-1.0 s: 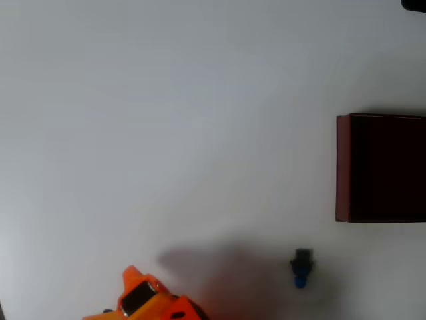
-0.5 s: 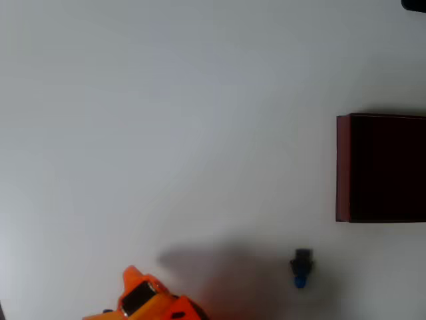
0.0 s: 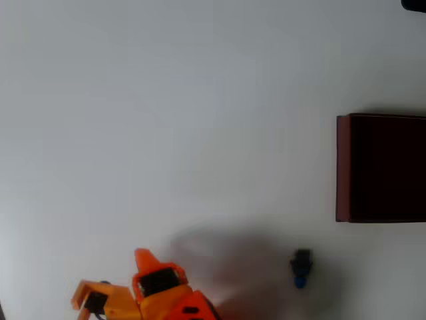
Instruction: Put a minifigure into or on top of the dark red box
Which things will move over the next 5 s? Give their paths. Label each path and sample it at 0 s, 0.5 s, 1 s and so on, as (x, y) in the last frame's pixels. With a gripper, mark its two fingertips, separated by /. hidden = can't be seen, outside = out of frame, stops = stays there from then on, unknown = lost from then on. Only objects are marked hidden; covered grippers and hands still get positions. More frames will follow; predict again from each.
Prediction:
gripper: (140, 255)/(140, 255) (230, 243)/(249, 235) (273, 268)/(299, 272) (293, 256)/(318, 258) (290, 278)/(316, 281) (282, 283)/(307, 286) (283, 277)/(308, 278) (289, 279)/(310, 280) (291, 278)/(296, 278) (339, 213)/(345, 211) (370, 185)/(389, 180)

